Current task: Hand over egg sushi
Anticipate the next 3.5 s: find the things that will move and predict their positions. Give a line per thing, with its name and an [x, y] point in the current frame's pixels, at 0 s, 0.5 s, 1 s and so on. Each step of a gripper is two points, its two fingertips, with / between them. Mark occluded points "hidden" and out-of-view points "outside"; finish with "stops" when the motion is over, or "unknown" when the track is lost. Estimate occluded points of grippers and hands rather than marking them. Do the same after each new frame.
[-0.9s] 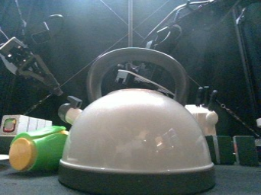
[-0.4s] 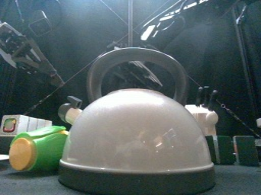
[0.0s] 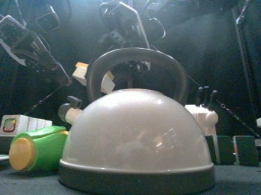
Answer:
egg sushi toy: [94, 77] [99, 73] [121, 72] [121, 73] [116, 69] [109, 63] [106, 66] [106, 66]
robot's left gripper: [66, 74]/[50, 59] [72, 67]/[57, 48] [77, 70]/[76, 51] [66, 69]/[62, 58] [75, 61]/[63, 44] [79, 58]/[64, 40] [95, 61]/[83, 42] [99, 68]/[88, 50]
robot's right gripper: [93, 67]/[104, 82] [99, 63]/[109, 79] [117, 60]/[125, 77] [117, 59]/[126, 76] [116, 58]/[123, 75] [112, 51]/[116, 68] [109, 56]/[113, 72] [109, 56]/[113, 72]

